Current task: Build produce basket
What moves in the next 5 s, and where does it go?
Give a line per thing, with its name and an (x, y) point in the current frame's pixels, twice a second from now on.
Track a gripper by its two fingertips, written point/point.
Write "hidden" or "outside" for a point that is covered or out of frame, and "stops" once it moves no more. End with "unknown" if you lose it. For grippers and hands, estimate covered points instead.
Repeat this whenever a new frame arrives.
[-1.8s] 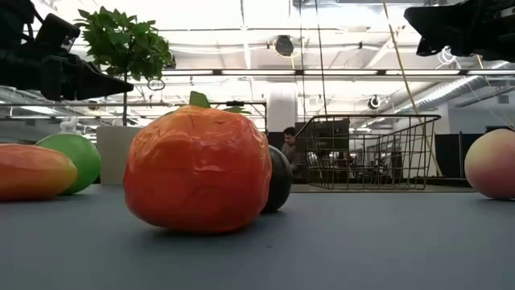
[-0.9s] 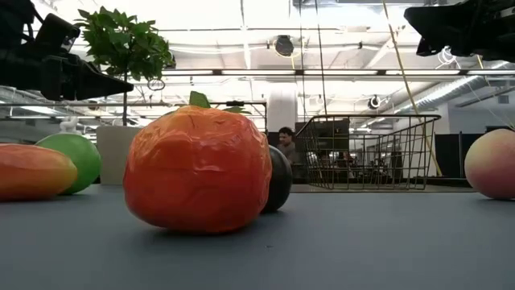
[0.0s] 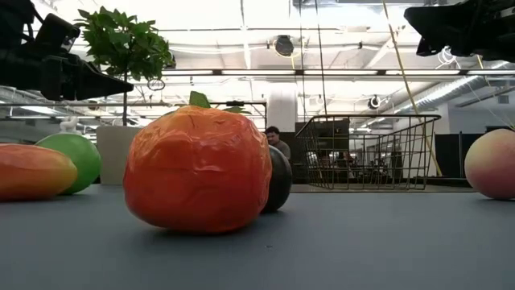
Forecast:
robot's left gripper: (134, 88)/(132, 89) (134, 88)/(132, 89) (134, 88)/(132, 88) (134, 87)/(133, 87) (134, 57)/(134, 53) (126, 31)/(126, 25) (123, 43)/(126, 38) (114, 44)/(118, 40) (125, 59)/(128, 55) (123, 57)/(127, 54) (129, 59)/(132, 56)
robot's right gripper: (409, 25)/(409, 25) (409, 25)/(409, 25) (409, 25)/(409, 25) (409, 22)/(409, 22) (383, 54)/(383, 54) (359, 1)/(359, 1) (346, 24)/(345, 26) outside outside (343, 16)/(343, 25) (319, 21)/(321, 28)

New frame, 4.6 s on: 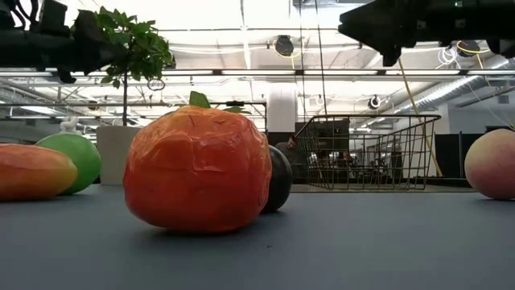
robot's left gripper: (124, 56)/(127, 52) (132, 58)/(134, 54) (144, 57)/(141, 49) (170, 55)/(167, 43) (181, 50)/(179, 38) (181, 46)/(179, 34) (181, 50)/(179, 37) (181, 50)/(179, 38) (184, 38)/(184, 26) (210, 67)/(213, 59) (209, 66)/(213, 59)
robot's right gripper: (340, 19)/(340, 28) (318, 29)/(321, 35) (324, 20)/(332, 34) (350, 18)/(359, 34) (356, 35)/(362, 61) (373, 19)/(374, 52) outside/(360, 33) outside/(341, 30) (368, 17)/(368, 41) (462, 73)/(468, 85) outside

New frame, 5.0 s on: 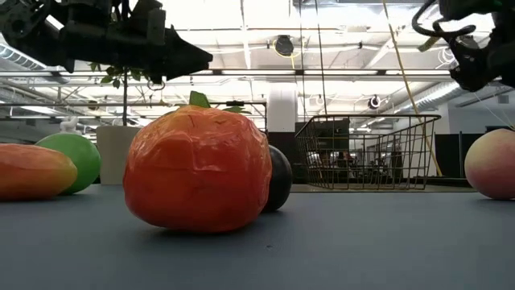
pink peach with leaf: (501, 164) (501, 164) (501, 164) (501, 164) (501, 164) (501, 164) (501, 164) (501, 164) (479, 166) (445, 167) (464, 168)
dark green avocado: hidden hidden hidden hidden hidden hidden hidden hidden hidden (513, 163) (464, 123)
robot's right gripper: outside outside outside outside outside outside outside outside outside outside (438, 99)/(441, 131)

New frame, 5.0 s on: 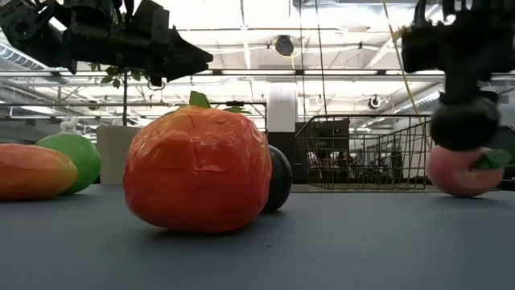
dark green avocado: (464, 123) (394, 58) (368, 39) (342, 21) (331, 4) (332, 47) (336, 105) (341, 146) (345, 157) (352, 172) (354, 172)
robot's left gripper: (209, 67)/(213, 59) (209, 68)/(213, 59) (209, 67)/(213, 58) (208, 79)/(213, 70) (205, 92)/(210, 86) (202, 102)/(207, 96) (202, 104)/(207, 96) (201, 107)/(206, 100) (196, 117)/(201, 111) stops
robot's right gripper: (438, 99)/(441, 131) (383, 33)/(381, 71) (358, 4)/(353, 42) outside/(335, 27) outside/(329, 3) (324, 40)/(332, 47) (341, 112)/(351, 107) (332, 144)/(342, 143) (332, 152)/(343, 151) (331, 152)/(344, 150) (320, 62)/(329, 68)

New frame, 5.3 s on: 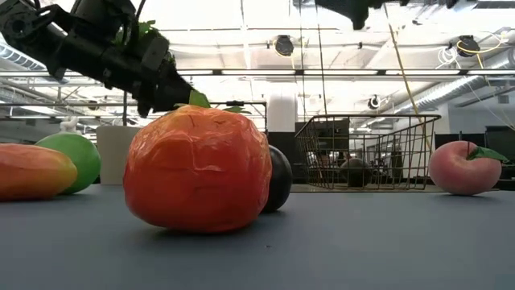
pink peach with leaf: (465, 168) (465, 168) (465, 168) (465, 168) (465, 168) (457, 168) (416, 119) (375, 70) (343, 73) (333, 133) (336, 159)
robot's left gripper: (201, 106)/(206, 97) (208, 74)/(211, 62) (207, 76)/(211, 64) (205, 80)/(210, 69) (201, 98)/(206, 90) (200, 99)/(205, 91) (200, 99)/(205, 91) (200, 98)/(205, 90) (202, 92)/(206, 83) (201, 96)/(205, 90) (200, 98)/(205, 91)
robot's right gripper: outside/(318, 1) outside/(346, 15) (416, 68)/(391, 88) (462, 109)/(450, 113) (473, 145)/(476, 142) (453, 178)/(462, 177) (449, 170)/(454, 172) (418, 93)/(422, 115) (333, 58)/(345, 60) (332, 143)/(344, 140) (332, 158)/(348, 155)

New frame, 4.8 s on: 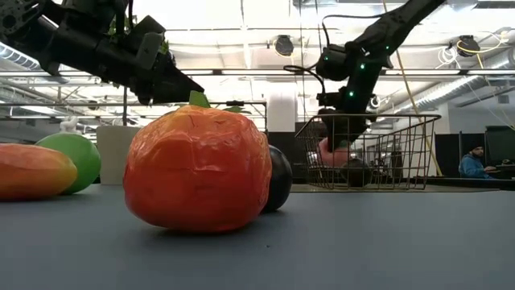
pink peach with leaf: (334, 151) (340, 169) stops
robot's left gripper: (200, 98)/(205, 92) (198, 106)/(202, 99) (193, 111)/(200, 106) (188, 85)/(194, 78) (168, 87)/(175, 83) (171, 77)/(178, 72) (171, 73)/(179, 69) (171, 77)/(178, 73) (170, 83)/(177, 79) (173, 83)/(180, 78) (187, 88)/(194, 84)
robot's right gripper: (329, 154)/(344, 151) (332, 153)/(346, 149) (293, 75)/(307, 82) (203, 95)/(219, 104) (163, 131)/(186, 137) (155, 155)/(184, 160) (151, 170)/(179, 174) (161, 170)/(180, 172) (233, 93)/(245, 93) (347, 136)/(363, 131) (354, 149)/(369, 142)

